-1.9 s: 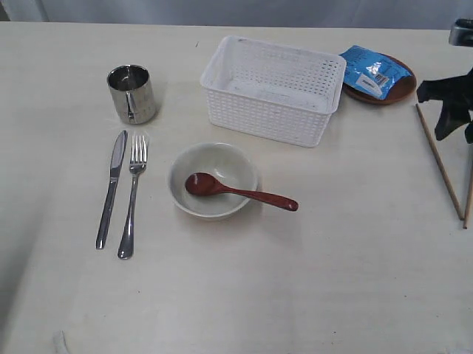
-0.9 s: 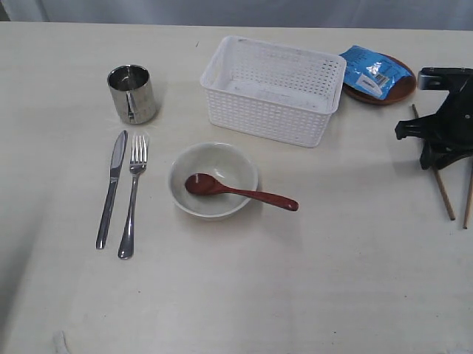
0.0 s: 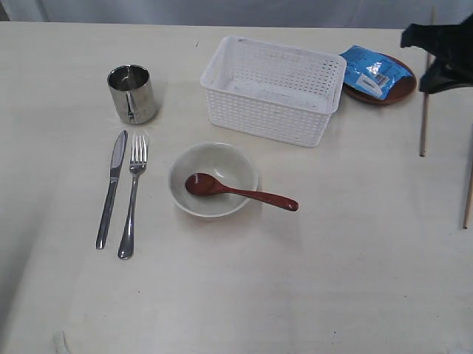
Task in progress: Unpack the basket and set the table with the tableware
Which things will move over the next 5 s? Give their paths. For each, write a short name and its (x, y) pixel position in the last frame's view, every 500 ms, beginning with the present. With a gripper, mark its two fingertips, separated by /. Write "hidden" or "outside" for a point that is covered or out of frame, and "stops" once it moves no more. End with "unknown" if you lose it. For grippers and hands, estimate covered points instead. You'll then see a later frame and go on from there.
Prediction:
wooden chopstick: (428, 82) (246, 133) (217, 190) (208, 177) (212, 181) (215, 185) stops
wooden chopstick: (472, 171) (472, 171) (472, 171) (472, 171) (472, 171) (472, 171) (472, 171) (471, 170) (470, 168) (459, 155) (385, 95)
robot's right gripper: (425, 88)/(429, 89) (248, 137)/(252, 136) (216, 192)/(220, 190) (205, 179)/(209, 178) (207, 186)/(225, 181) (320, 94)/(340, 88) outside (465, 175)/outside (459, 177)/outside (472, 171)/outside (368, 76)/(373, 76)

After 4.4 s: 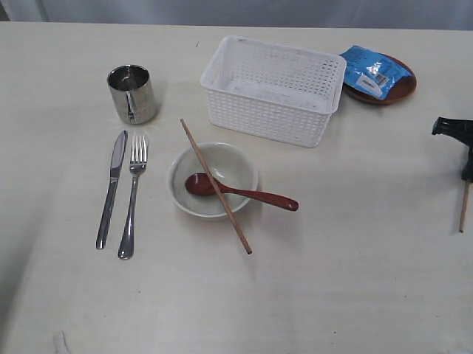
wooden chopstick: (469, 173) (421, 83) (242, 140) (236, 153) (229, 165) (223, 176) (223, 180) stops
robot's right gripper: (467, 177)/(472, 179) (413, 85)/(418, 86) (239, 137)/(244, 136) (222, 167)/(227, 166) (220, 169)/(224, 169) (220, 171)/(224, 170) (211, 172)/(232, 169) (209, 170)/(229, 166) (192, 165)/(228, 159) (186, 176)/(223, 170) (184, 179)/(220, 172)

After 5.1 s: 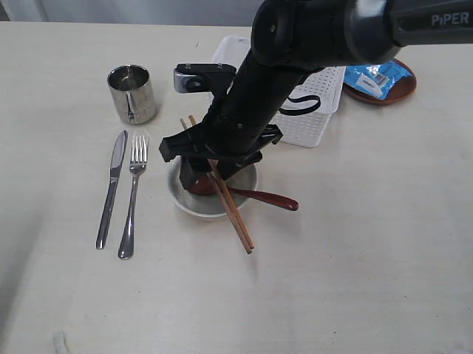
white plastic basket: (273, 91) (273, 91) (273, 91) (273, 91) (273, 91) (273, 91) (314, 73) (383, 43) (452, 13) (444, 39) (410, 51)
brown wooden plate: (378, 79) (378, 79) (378, 79) (378, 79) (378, 79) (378, 79) (378, 79) (378, 79) (378, 79) (353, 78) (320, 78)
blue snack bag: (366, 72) (366, 72) (366, 72) (366, 72) (366, 72) (366, 72) (366, 72) (366, 72) (366, 72) (342, 71) (310, 71)
robot's right gripper: (184, 181)/(220, 174) (186, 182)/(219, 174) (187, 184)/(218, 174) (213, 130)/(246, 115) (336, 66)/(374, 61) (279, 14)/(304, 0) (270, 70)/(283, 61) outside outside outside outside

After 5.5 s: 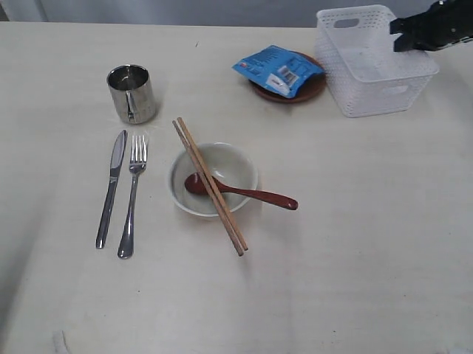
white plastic basket: (375, 62) (334, 64) (332, 68) (336, 70) (339, 79) stops
brown wooden plate: (287, 77) (247, 80) (231, 82) stops
blue snack bag: (278, 71) (237, 74) (221, 76) stops
robot's right gripper: (388, 57)/(389, 57) (337, 59)/(337, 59) (361, 66)/(362, 66) (370, 60)/(372, 60) (369, 72)/(370, 72) (366, 77)/(380, 78) (371, 7)/(402, 10) outside (350, 22)/(350, 22) (361, 9)/(361, 9) outside

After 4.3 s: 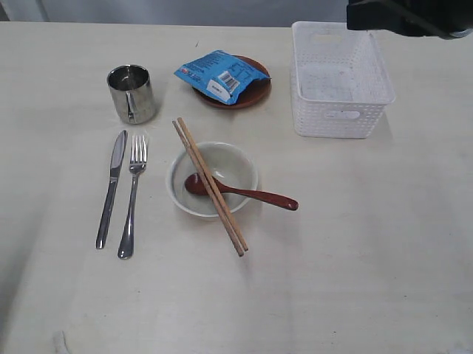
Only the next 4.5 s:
robot's right gripper: (355, 16)/(355, 16) outside outside outside outside outside stops

